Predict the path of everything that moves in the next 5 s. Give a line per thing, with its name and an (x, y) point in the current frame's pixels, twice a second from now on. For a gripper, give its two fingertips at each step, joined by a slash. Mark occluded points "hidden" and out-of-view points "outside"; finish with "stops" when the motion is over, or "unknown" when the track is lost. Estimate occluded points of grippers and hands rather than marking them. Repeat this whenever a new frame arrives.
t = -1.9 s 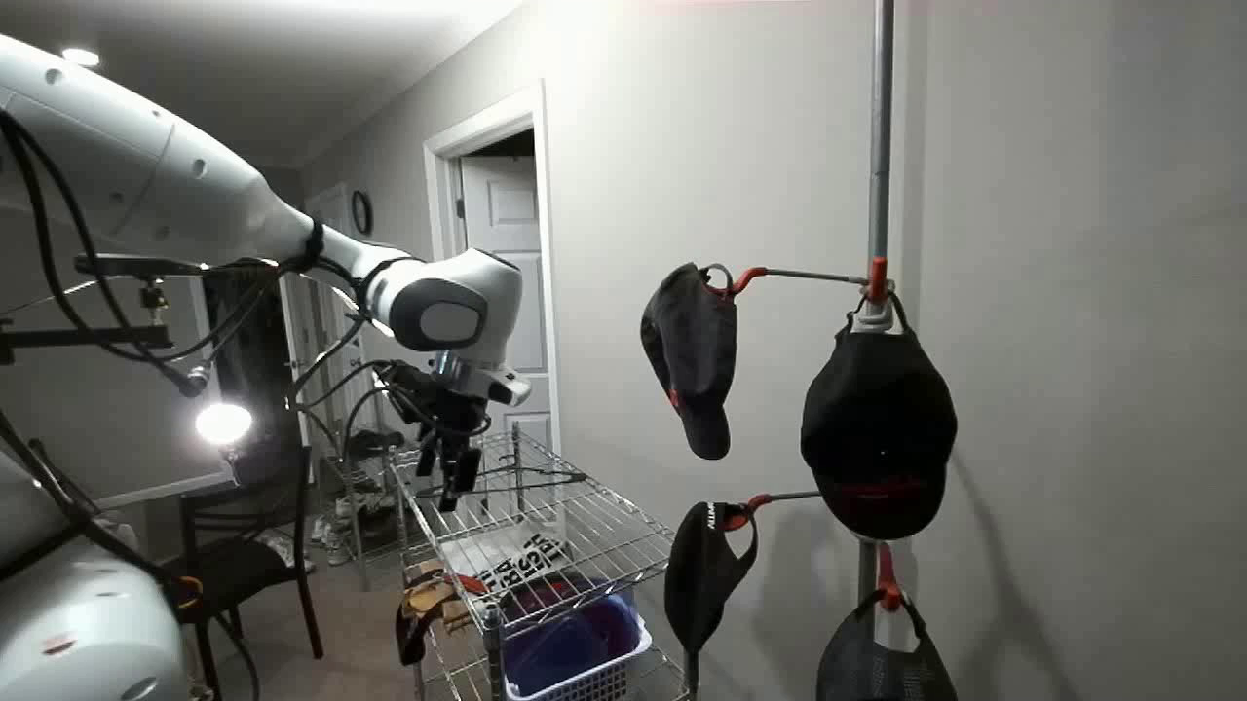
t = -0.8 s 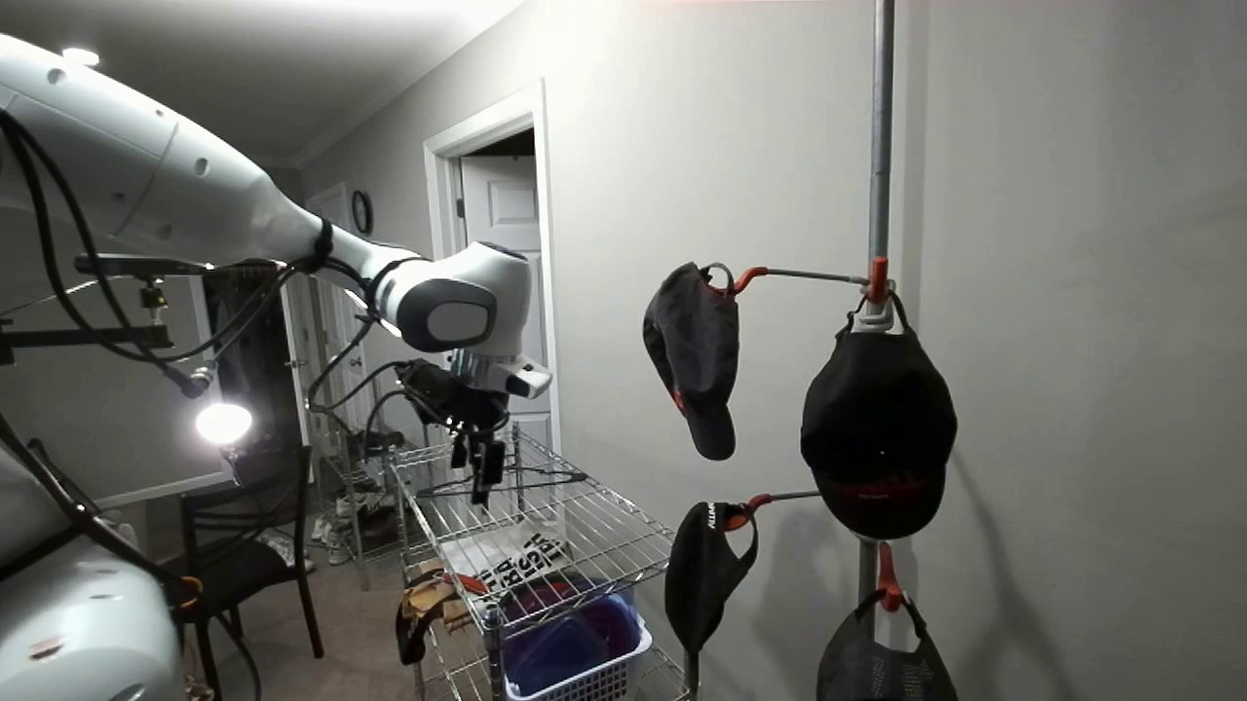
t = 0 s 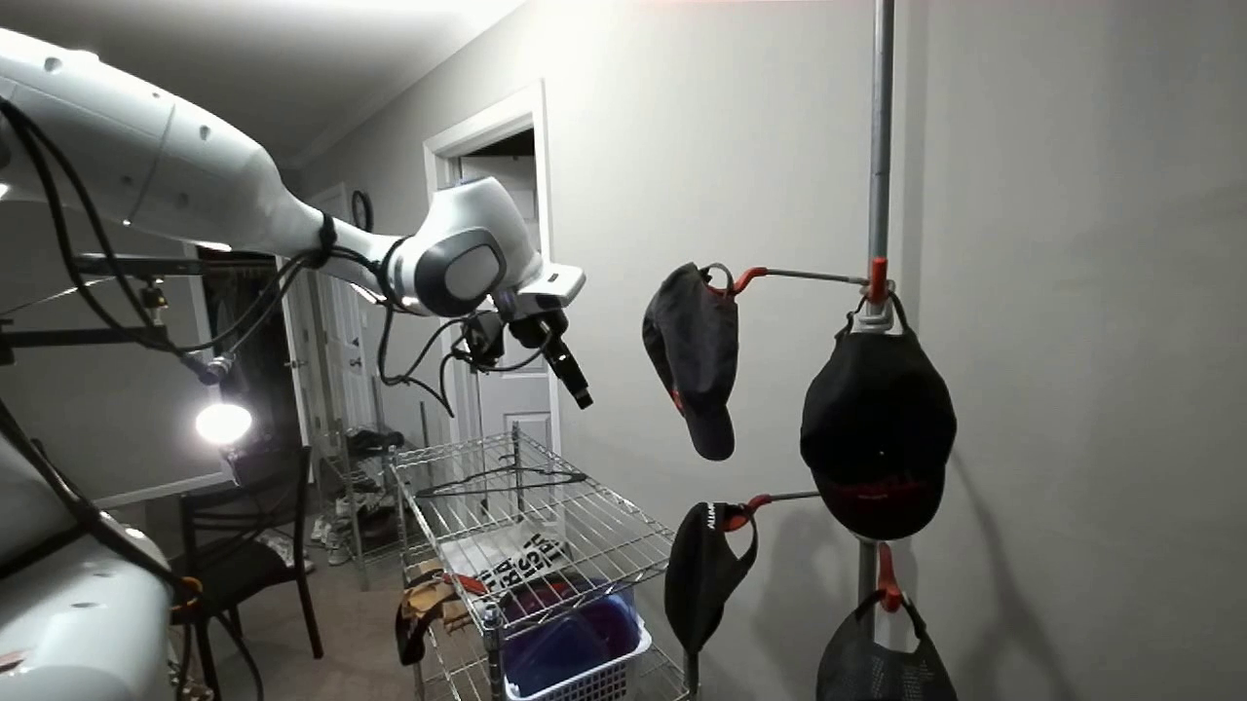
dark gray cap with orange logo: (694, 352) (692, 352) (694, 352) (693, 352) (691, 352) (689, 351) (682, 346) (651, 314) (618, 305) (561, 348) (549, 430)
gripper: (586, 405)/(569, 380) (589, 362)/(584, 347) (615, 310)/(611, 303) (650, 321)/(641, 317) (659, 324)/(651, 323) (657, 326)/(655, 326) (656, 321)/(655, 321) (614, 277)/(614, 277) (594, 258)/(594, 258) (538, 307)/(537, 307) (532, 388)/(531, 388)

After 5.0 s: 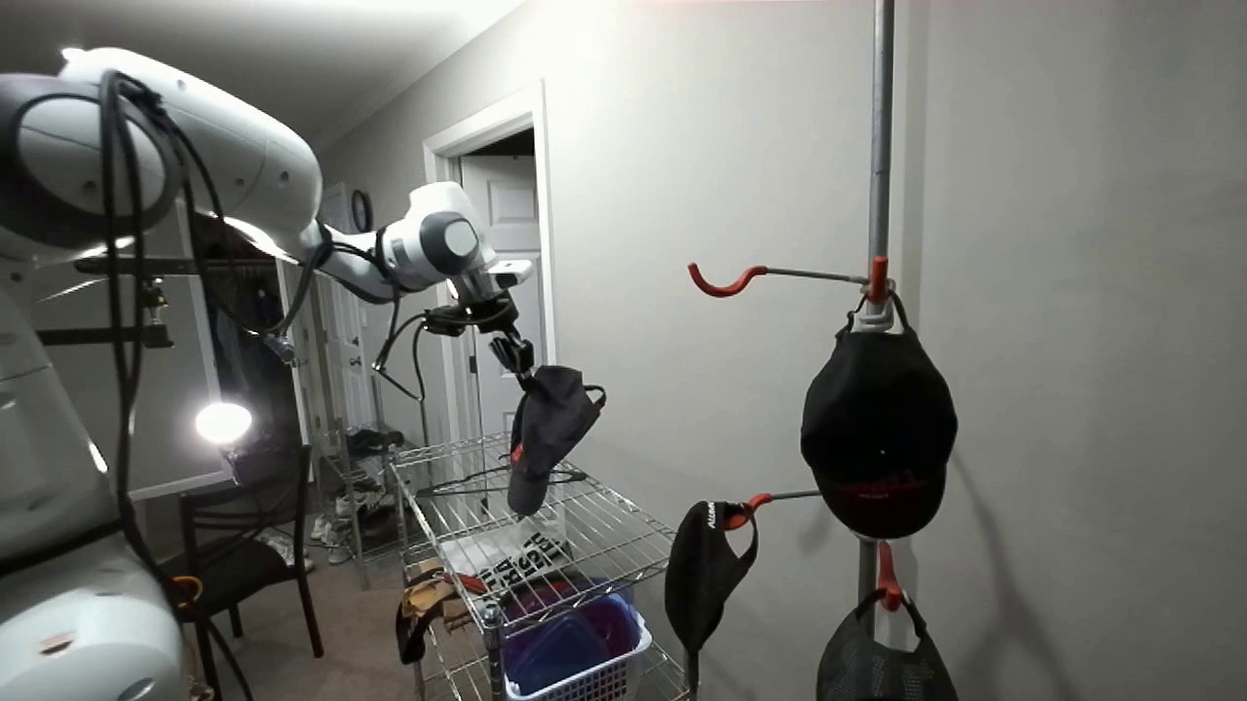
dark gray cap with orange logo: (549, 430) (539, 498) (547, 521) (557, 540) stops
gripper: (532, 388)/(531, 388) (529, 453)/(527, 452) (528, 458)/(527, 458) (531, 466)/(519, 462) (538, 460)/(514, 452) (542, 451)/(516, 443) (539, 435)/(515, 427) (523, 430)/(506, 417) (512, 434)/(501, 417) (526, 438)/(522, 415) (568, 443)/(574, 414)

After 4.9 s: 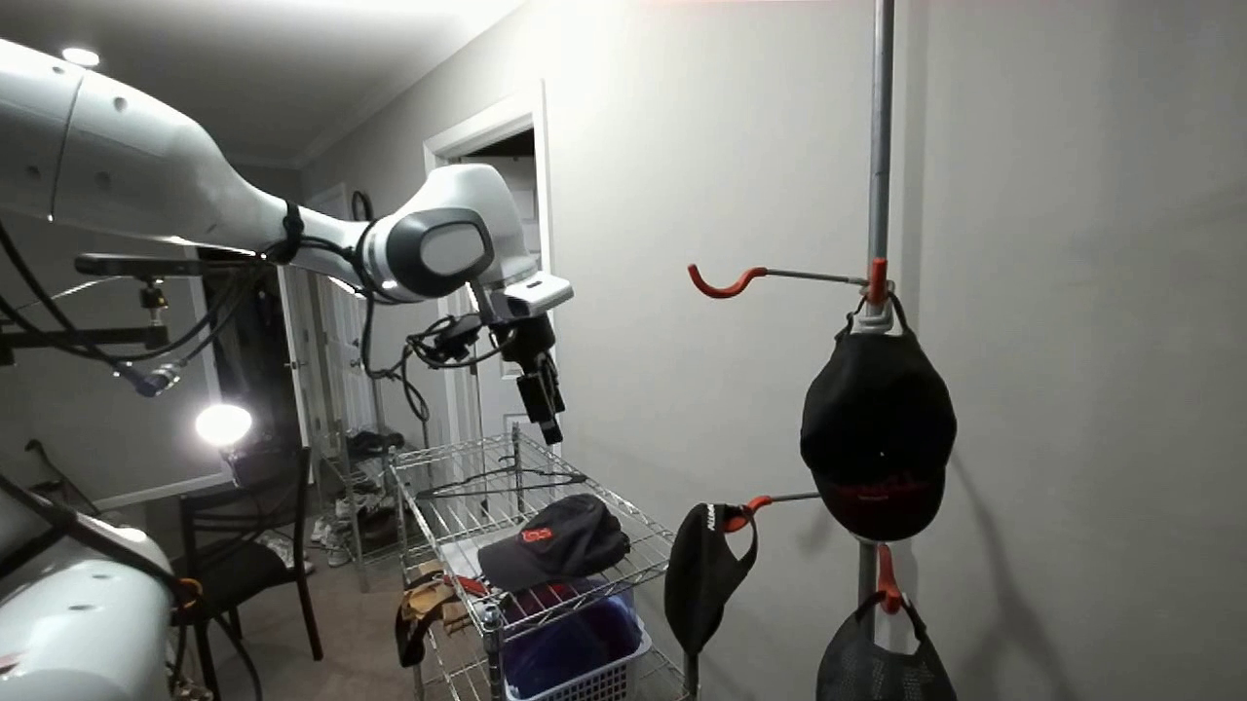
black cap with red lettering: (879, 426) (879, 426) (879, 426) (879, 426) (879, 426) (881, 426) (882, 427) (879, 428) (876, 430) (845, 414) (811, 362)
gripper: (555, 440)/(559, 413) (607, 454)/(617, 420) (667, 464)/(680, 421) (727, 459)/(732, 415) (789, 448)/(783, 404) (833, 432)/(810, 392) (849, 421)/(815, 389) (852, 412)/(832, 398) (840, 397)/(839, 396) (813, 356)/(811, 355) (783, 289)/(782, 288)

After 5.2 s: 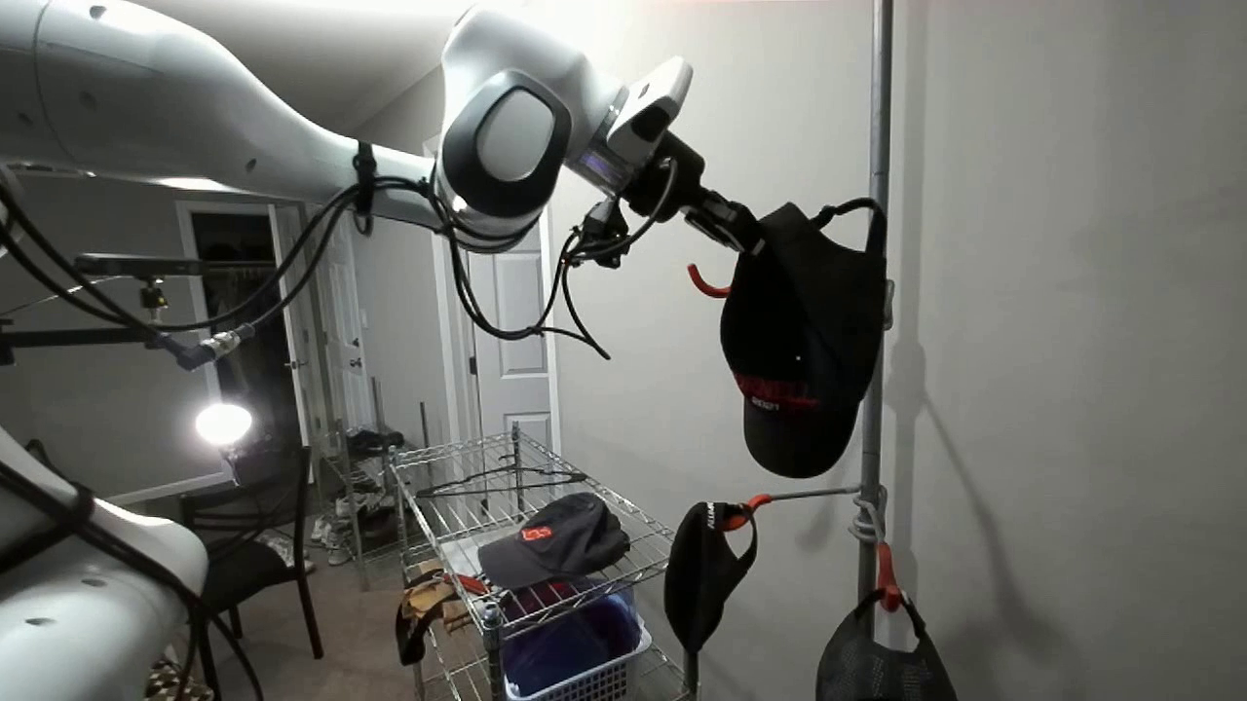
black cap with red lettering: (801, 337) (733, 373) (611, 403) (530, 426) (500, 452) (498, 476) (516, 497) (528, 504) (533, 504) (536, 521) (536, 530)
gripper: (776, 264)/(775, 264) (719, 297)/(718, 297) (606, 331)/(605, 330) (527, 357)/(526, 357) (500, 388)/(499, 388) (499, 418)/(498, 418) (515, 440)/(514, 440) (528, 448)/(527, 448) (540, 443)/(539, 443) (556, 447)/(546, 447) (559, 438)/(538, 437)

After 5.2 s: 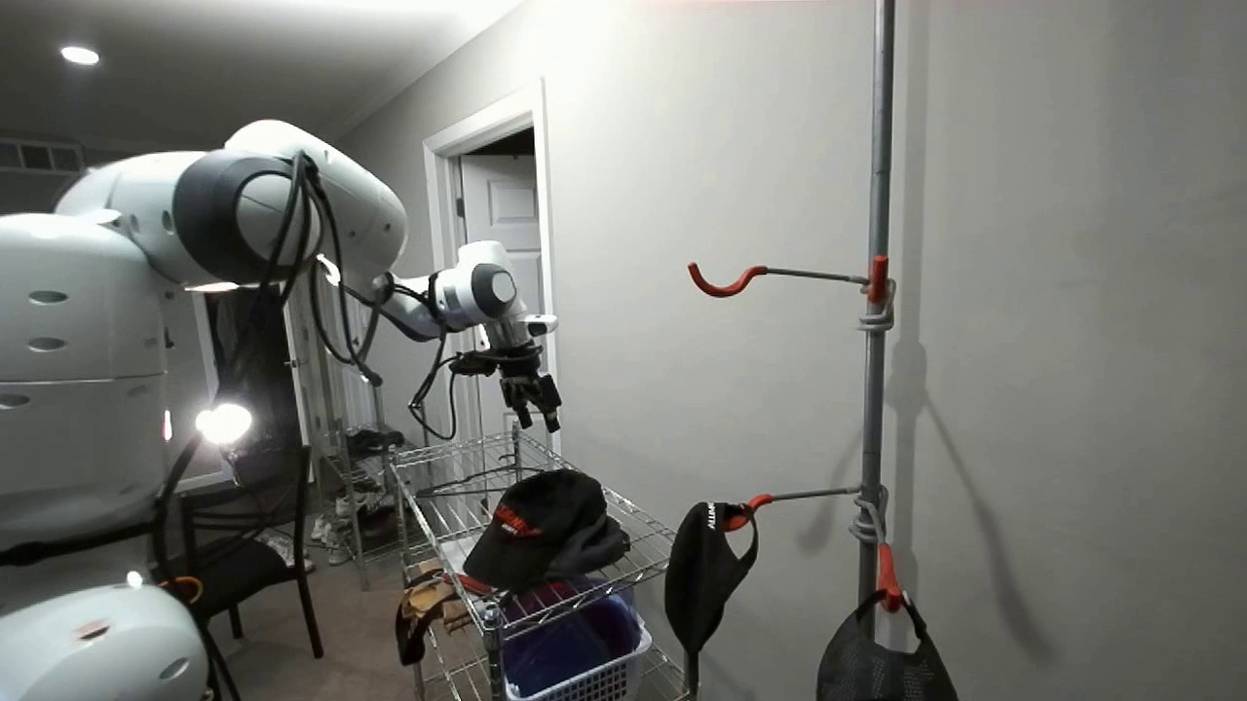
black cap with white lettering: (703, 576) (703, 576) (703, 576) (703, 576) (703, 576) (703, 576) (703, 576) (702, 579) (701, 583) (699, 584) (687, 552)
gripper: (555, 431)/(530, 428) (556, 438)/(537, 427) (599, 466)/(574, 451) (658, 511)/(621, 491) (686, 540)/(639, 516) (694, 544)/(643, 519) (697, 558)/(646, 535) (715, 570)/(669, 549) (708, 569)/(685, 559) (694, 555)/(692, 555) (685, 515)/(683, 514)

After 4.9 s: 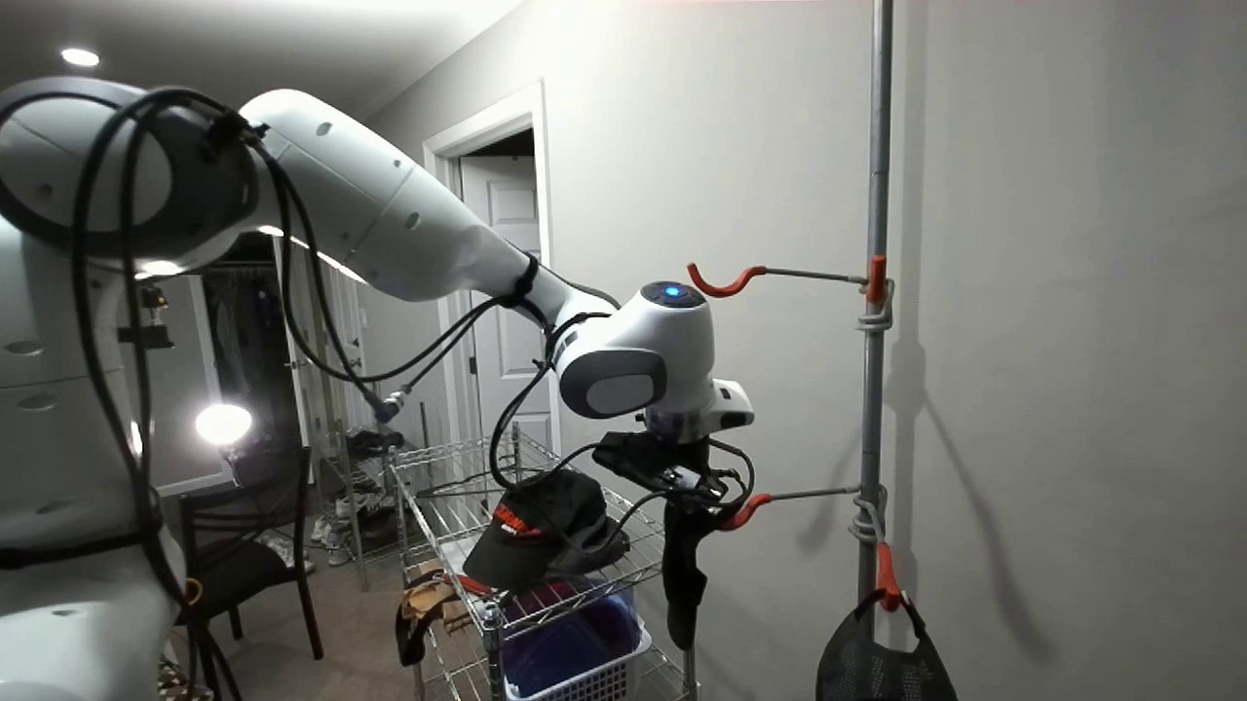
black cap with white lettering: (688, 557) (673, 518) (623, 484) (549, 461) (492, 455) (492, 466) (512, 483) (530, 504) stops
gripper: (685, 521)/(683, 520) (674, 483)/(672, 482) (621, 433)/(620, 433) (539, 411)/(537, 411) (480, 406)/(479, 406) (486, 417)/(485, 416) (524, 435)/(523, 434) (552, 437)/(544, 436) (558, 432)/(532, 431) (547, 416)/(518, 411) (526, 430)/(505, 416)

